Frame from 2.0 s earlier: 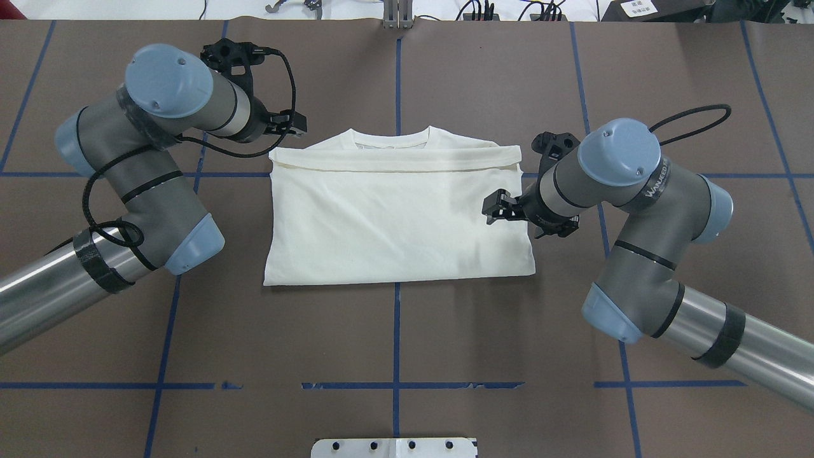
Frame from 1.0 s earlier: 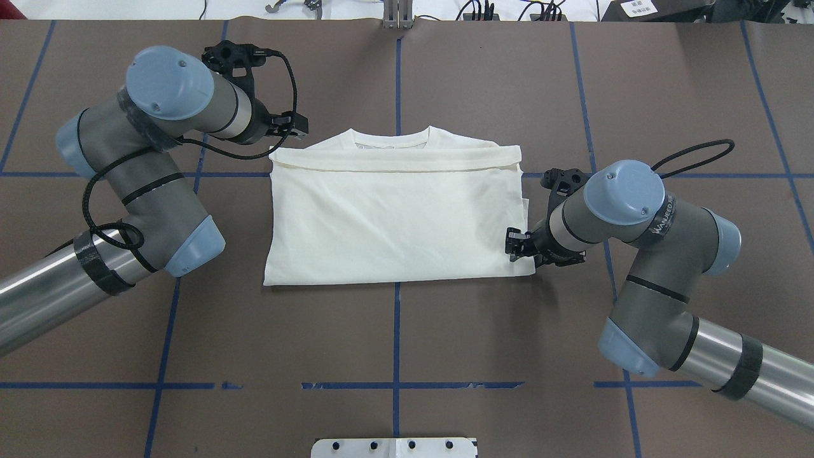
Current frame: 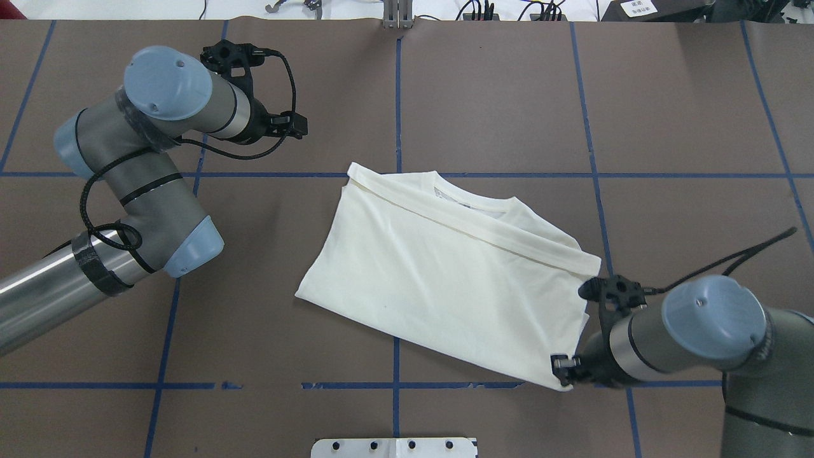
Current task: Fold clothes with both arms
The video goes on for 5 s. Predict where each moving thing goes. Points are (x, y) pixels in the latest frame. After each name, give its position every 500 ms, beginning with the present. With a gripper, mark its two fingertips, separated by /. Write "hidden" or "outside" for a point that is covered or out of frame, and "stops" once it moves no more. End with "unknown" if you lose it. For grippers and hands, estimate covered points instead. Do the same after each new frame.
cream T-shirt: (454, 271) (473, 306) (476, 310) (476, 310) (476, 310) (476, 310) (472, 307) (465, 302) (458, 296) (428, 268) (415, 247)
robot's left gripper: (253, 136)/(298, 134) (255, 140)/(301, 138) (280, 210)/(324, 200) (314, 316)/(356, 298) (319, 322)/(353, 306) (311, 312)/(344, 296) (315, 312)/(337, 302) (328, 306)/(329, 306) (320, 252)/(321, 252) (316, 168)/(317, 167) (336, 128)/(337, 127)
robot's right gripper: (561, 375)/(562, 375) (563, 448)/(583, 448) (535, 358)/(584, 365) (533, 298)/(583, 311) (531, 294)/(581, 307) (531, 294)/(581, 307) (533, 294)/(582, 307) stops

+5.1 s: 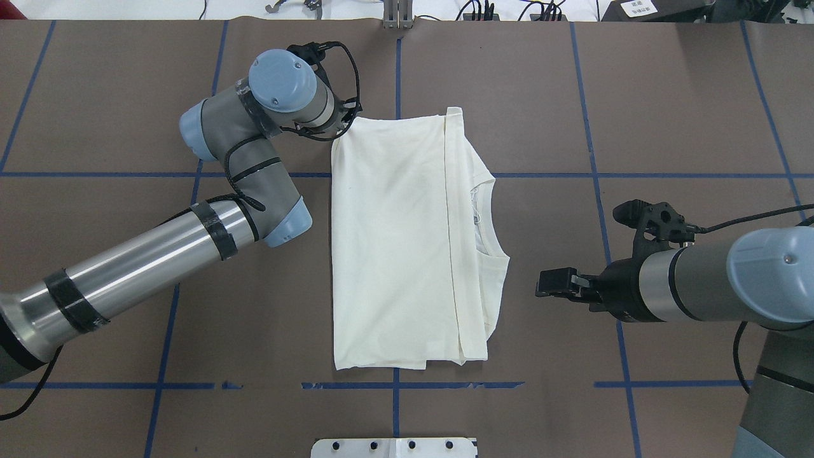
robot's left gripper: (339, 126)/(340, 125) (341, 122)/(342, 122) (332, 117)/(346, 113) (301, 121)/(343, 113) (265, 140)/(311, 136) (226, 167)/(276, 166) (223, 171)/(272, 171) (224, 171)/(273, 171) (226, 175)/(274, 175) (227, 177)/(276, 176) (231, 181)/(279, 180)
robot's right gripper: (538, 290)/(588, 304) (537, 290)/(587, 304) (536, 294)/(585, 307) (523, 295)/(572, 307) (484, 300)/(535, 307) (457, 312)/(507, 315) (445, 319)/(495, 321) (450, 328)/(500, 328) (458, 334)/(507, 333) (465, 332)/(514, 330) (478, 326)/(527, 323)

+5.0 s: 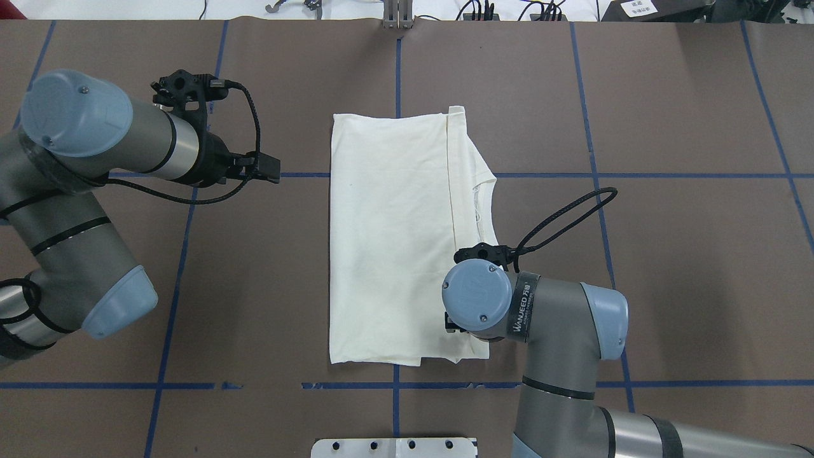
robot's left gripper: (230, 180)/(279, 180) (239, 192)/(287, 191) (245, 198)/(293, 196) (252, 210)/(300, 206) (311, 314)/(356, 295) (322, 357)/(366, 334) (323, 362)/(362, 341) (324, 363)/(360, 343) (328, 358)/(356, 343) (332, 356)/(354, 344) (342, 351)/(344, 350)
robot's right gripper: (477, 326)/(527, 323) (496, 321)/(545, 316) (507, 305)/(557, 299) (493, 278)/(546, 272) (488, 279)/(546, 274) (492, 283)/(550, 279) stops

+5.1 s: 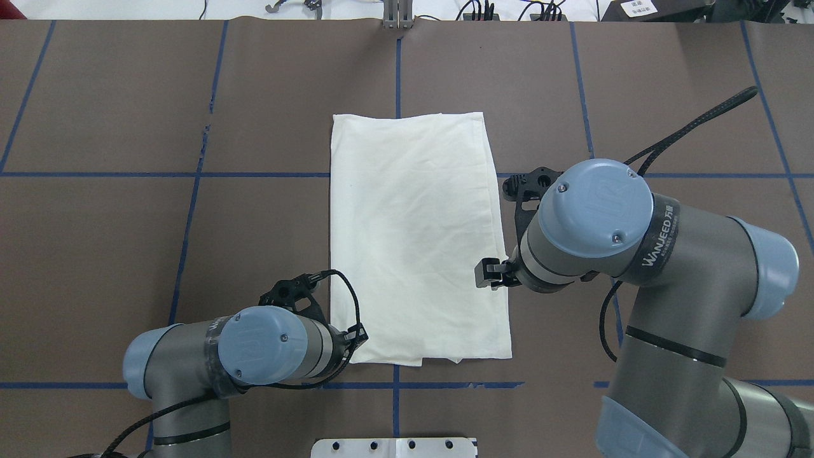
robot's left gripper: (343, 351)/(344, 350) (348, 351)/(349, 351) (349, 352)/(351, 351) (351, 352)/(353, 351) (354, 352)/(356, 351) (358, 351)/(360, 350) stops
robot's right gripper: (495, 285)/(553, 281) (469, 306)/(525, 320) (459, 308)/(506, 333) (459, 311)/(503, 337) (459, 322)/(503, 347) (461, 324)/(505, 349) (463, 324)/(507, 349) (462, 324)/(505, 348) (464, 324)/(507, 349) (466, 325)/(507, 348) (469, 329)/(495, 344)

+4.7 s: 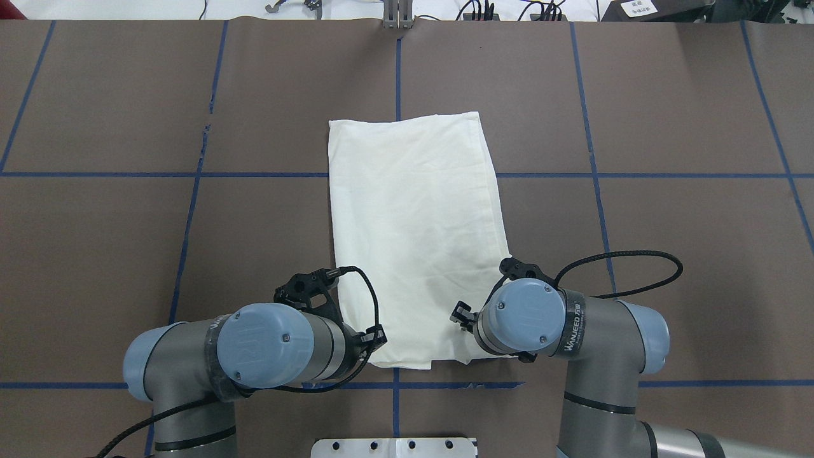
cream T-shirt: (418, 243) (420, 247) (419, 248) (409, 274) (400, 303) (400, 286) (401, 258) (403, 238) (397, 224) (397, 217) (398, 215)
robot's left gripper: (362, 350)/(363, 350) (362, 350)/(363, 350) (361, 351)/(363, 350) (352, 361)/(354, 360) (334, 414)/(336, 413) (329, 379)/(331, 379) (323, 271)/(325, 271) (337, 213)/(339, 213) (330, 181)/(332, 180) (318, 174)/(334, 169) (264, 144)/(310, 135)
robot's right gripper: (468, 328)/(501, 346) (478, 333)/(484, 337) (473, 324)/(475, 325) (463, 329)/(464, 330) (453, 373)/(455, 374) (460, 353)/(462, 354) (457, 266)/(458, 267) (447, 210)/(449, 211) (439, 173)/(440, 174) (433, 135)/(456, 152) (431, 112)/(470, 141)

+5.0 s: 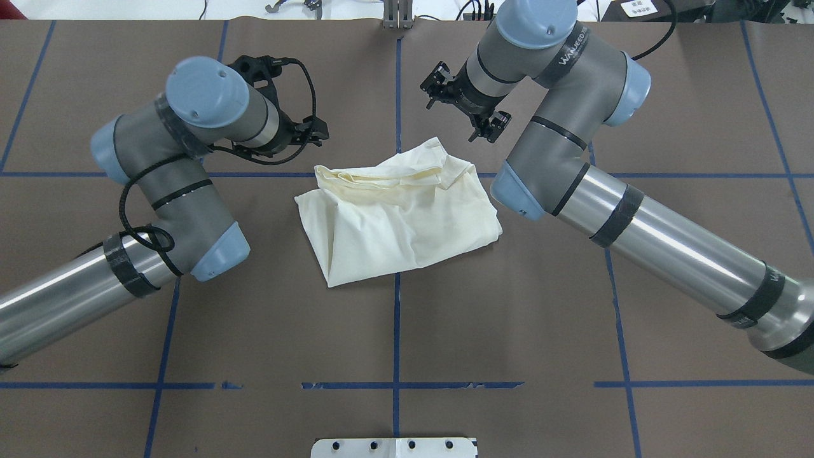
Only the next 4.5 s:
robot's left gripper: (266, 146)/(311, 136) (228, 126)/(275, 117) (223, 126)/(269, 117) (222, 126)/(269, 117) (225, 129)/(272, 119) (285, 194)/(329, 179) (327, 233)/(368, 218) (328, 225)/(367, 210) (338, 224)/(375, 209) (360, 254)/(398, 239)
robot's right gripper: (431, 111)/(470, 140) (423, 184)/(468, 202) (425, 206)/(470, 213) (426, 167)/(469, 170) (445, 135)/(488, 136) (455, 100)/(500, 100) (488, 74)/(535, 75) (502, 72)/(550, 73) (505, 73)/(553, 75) (509, 73)/(557, 75)

